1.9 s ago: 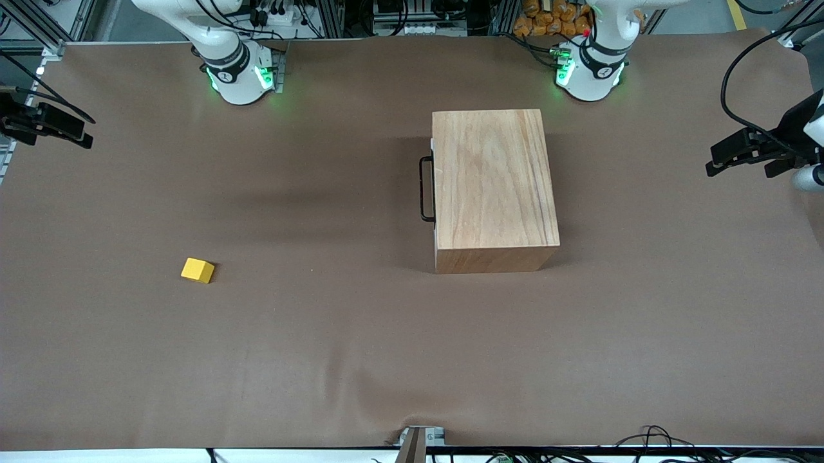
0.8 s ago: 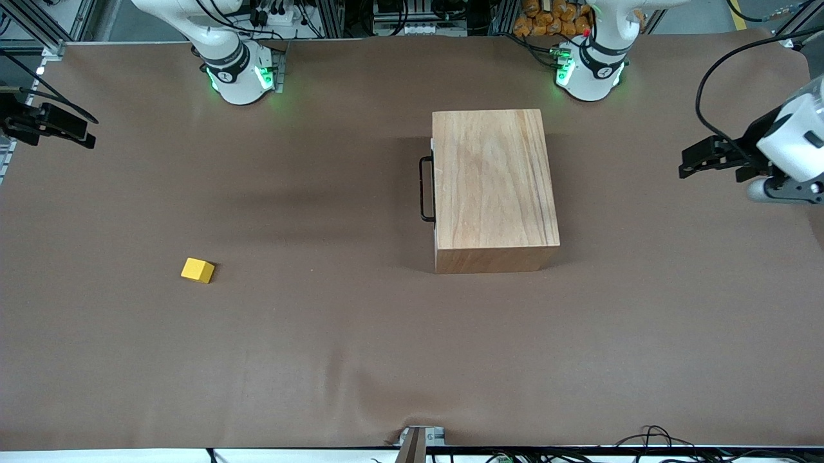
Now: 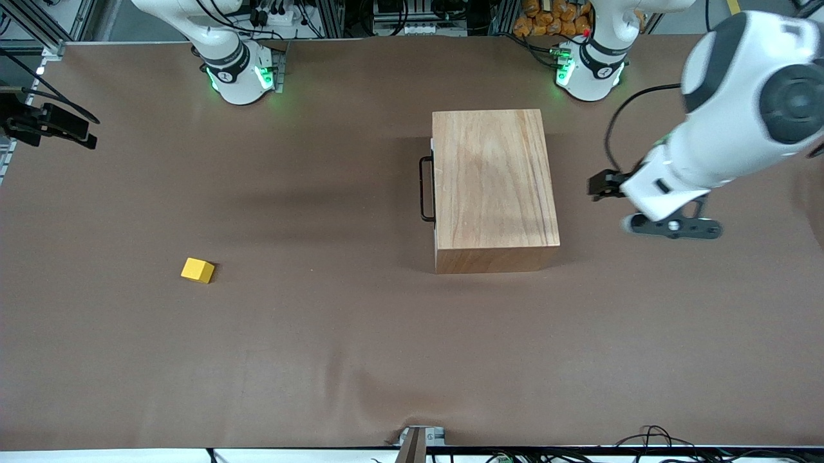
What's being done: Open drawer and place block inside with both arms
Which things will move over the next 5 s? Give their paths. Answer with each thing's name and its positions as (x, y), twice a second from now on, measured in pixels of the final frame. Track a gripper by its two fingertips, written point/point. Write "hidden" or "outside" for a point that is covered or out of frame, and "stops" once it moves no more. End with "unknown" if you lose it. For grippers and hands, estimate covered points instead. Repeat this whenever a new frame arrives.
wooden drawer with black handle: (485, 189) (485, 189) (485, 189) (485, 189) (485, 189) (485, 189) (485, 189) (485, 189) (473, 189) (460, 189) (449, 189)
robot's left gripper: (596, 197)/(646, 200) (505, 196)/(551, 192) (429, 197)/(471, 186) (389, 195)/(428, 185) (381, 199)/(418, 190) (387, 195)/(422, 188) (390, 192)/(425, 185) (387, 194)/(421, 187) (376, 190)/(410, 185) (360, 180)/(395, 177) (349, 174)/(384, 173)
robot's right gripper: (42, 142)/(94, 144) (63, 149)/(115, 149) (69, 161)/(117, 163) (79, 172)/(125, 174) stops

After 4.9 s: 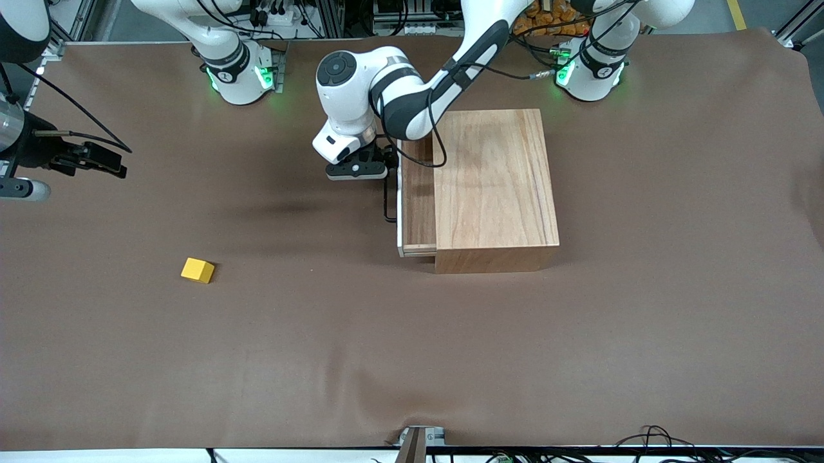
yellow block: (198, 270) (198, 270) (198, 270) (198, 270) (198, 270) (198, 270) (198, 270) (199, 270) (200, 270) (199, 256) (273, 231)
wooden drawer with black handle: (451, 189) (442, 189) (434, 189) stops
robot's left gripper: (350, 174)/(385, 173) (339, 172)/(374, 173) (323, 161)/(359, 164) (324, 163)/(364, 164) (383, 181)/(429, 178) (457, 205)/(507, 204) (531, 217)/(584, 219) (644, 213)/(701, 216) (702, 168)/(761, 170) (725, 135)/(785, 132) (733, 146)/(786, 143)
robot's right gripper: (77, 171)/(123, 173) (77, 171)/(123, 173) (77, 171)/(123, 173) (80, 177)/(126, 179) (103, 216)/(145, 216) (135, 247)/(171, 250) (163, 267)/(193, 272) (182, 269)/(210, 275) (193, 270)/(210, 272) (182, 260)/(200, 259) (267, 234)/(289, 228)

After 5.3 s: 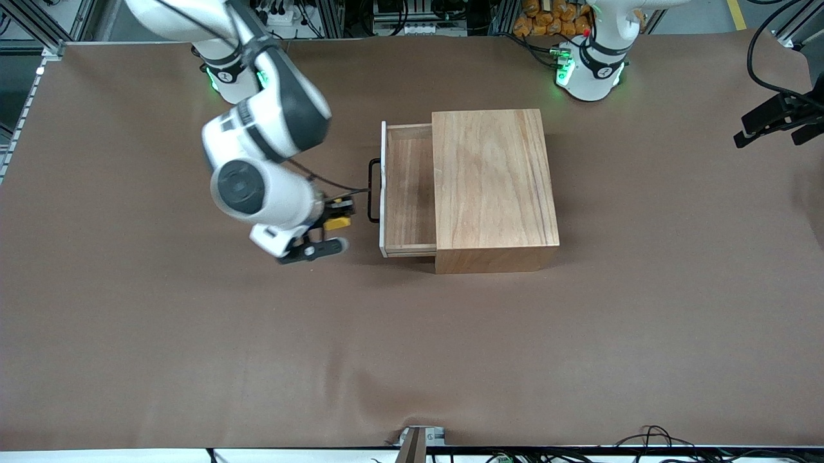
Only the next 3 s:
yellow block: (336, 217) (390, 203) (407, 202) stops
robot's right gripper: (322, 218)/(345, 213) (380, 200)/(403, 197) (398, 199)/(420, 197) (385, 204)/(423, 203) (291, 205)/(334, 207) (146, 204)/(191, 201) (48, 157)/(99, 157)

